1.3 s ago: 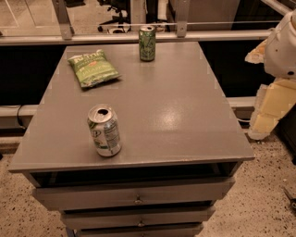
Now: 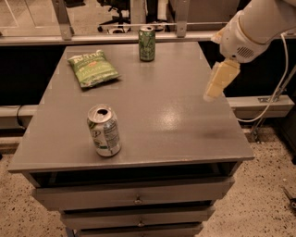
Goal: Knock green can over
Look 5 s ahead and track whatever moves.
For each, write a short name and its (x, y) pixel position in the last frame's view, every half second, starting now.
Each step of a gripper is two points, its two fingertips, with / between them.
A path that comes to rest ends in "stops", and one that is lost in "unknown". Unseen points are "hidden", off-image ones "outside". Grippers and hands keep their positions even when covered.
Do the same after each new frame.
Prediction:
green can: (147, 44) (147, 44) (147, 44) (147, 44) (147, 44) (147, 44) (147, 44) (147, 44) (149, 42) (152, 40) (155, 38)
robot gripper: (208, 99)/(212, 39) (196, 92)/(205, 36) (190, 90)/(201, 37) (176, 79)/(192, 33) (161, 68)/(183, 28) (148, 62)/(171, 27) (140, 58)/(162, 28) (138, 52)/(153, 33) (140, 47)/(151, 35) (143, 44)/(151, 35) (147, 41)/(152, 35)

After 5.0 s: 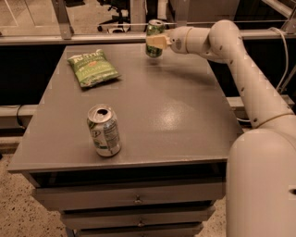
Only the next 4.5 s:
green can: (155, 38) (159, 44) (162, 50) (161, 59) (158, 69) (156, 76) (153, 82) (151, 86) stops
robot gripper: (147, 41)/(152, 35) (152, 49)/(155, 39) (157, 58)/(159, 43) (159, 69)/(157, 52) (159, 80)/(153, 61) (158, 88)/(150, 67) (164, 95)/(144, 62) (170, 100)/(139, 53) (176, 97)/(156, 46) (188, 91)/(185, 39)

